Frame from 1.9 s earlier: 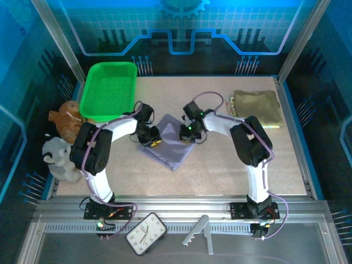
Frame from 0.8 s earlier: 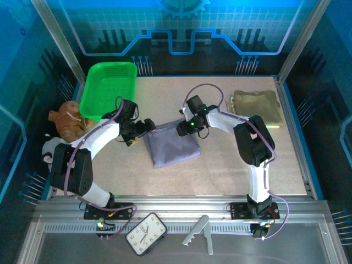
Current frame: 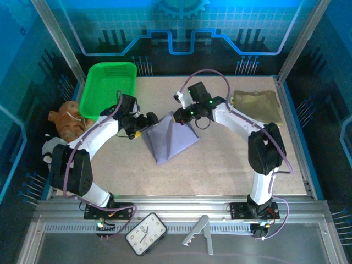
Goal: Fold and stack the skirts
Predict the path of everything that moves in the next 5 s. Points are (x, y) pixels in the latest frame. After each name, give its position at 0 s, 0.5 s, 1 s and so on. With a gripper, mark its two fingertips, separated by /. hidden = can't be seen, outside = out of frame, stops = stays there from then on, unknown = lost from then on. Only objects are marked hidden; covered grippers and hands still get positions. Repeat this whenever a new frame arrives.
folded purple skirt: (169, 137) (168, 136) (166, 132) (165, 131) (168, 132) (176, 134) stops
robot's left gripper: (142, 133)/(157, 123) (154, 131)/(161, 126) (148, 132)/(156, 127) (146, 131)/(156, 124) (147, 130)/(157, 124) (157, 123)/(171, 116) (160, 140)/(172, 130) (158, 138)/(171, 127) (167, 130)/(182, 121) (162, 136)/(178, 128) (162, 137)/(178, 129)
robot's right gripper: (174, 119)/(174, 118) (171, 121)/(172, 121) (167, 114)/(168, 113) (179, 117)/(179, 117) (178, 134)/(178, 134) (188, 141)/(190, 141) (188, 139)/(189, 140) (183, 128)/(197, 134) (199, 122)/(216, 127) (189, 132)/(204, 137) (188, 131)/(199, 137)

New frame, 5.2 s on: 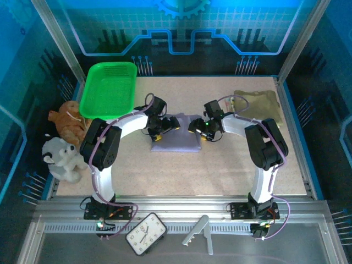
folded purple skirt: (177, 133) (176, 133) (176, 134) (184, 130) (204, 120) (219, 108) (228, 96) (240, 95) (252, 103) stops
robot's left gripper: (162, 137)/(178, 129) (162, 137)/(177, 129) (162, 137)/(177, 129) (159, 134)/(175, 125) (151, 130)/(166, 119) (151, 131)/(165, 120) (151, 131)/(165, 120) (151, 131)/(165, 120) (150, 133)/(165, 122) stops
robot's right gripper: (189, 131)/(199, 137) (189, 131)/(198, 136) (184, 136)/(190, 140) (191, 137)/(192, 138) (217, 117)/(218, 117) (227, 100)/(228, 100) (233, 90)/(234, 90) (246, 85)/(248, 84) (259, 107)/(260, 107) (262, 105)/(264, 104) (264, 107)/(265, 107)

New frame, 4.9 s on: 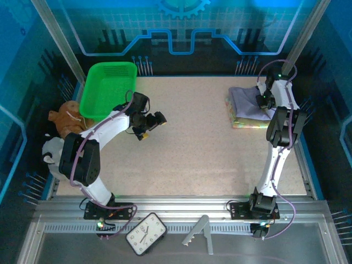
robot's left gripper: (149, 135)/(164, 124) (149, 134)/(164, 124) (148, 133)/(164, 123) (147, 135)/(162, 124) (145, 134)/(160, 123) (139, 130)/(154, 119) (119, 124)/(133, 111) (95, 141)/(109, 127) (106, 131)/(122, 124) (114, 129)/(132, 128) (111, 124)/(129, 122)
robot's right gripper: (264, 107)/(265, 107) (264, 107)/(265, 106) (270, 100)/(284, 96) (254, 98)/(272, 99) (252, 119)/(268, 118) (250, 117)/(267, 115) (253, 107)/(272, 107) (248, 112)/(267, 116) (236, 132)/(254, 133) (226, 128)/(244, 124) (227, 126)/(245, 123)

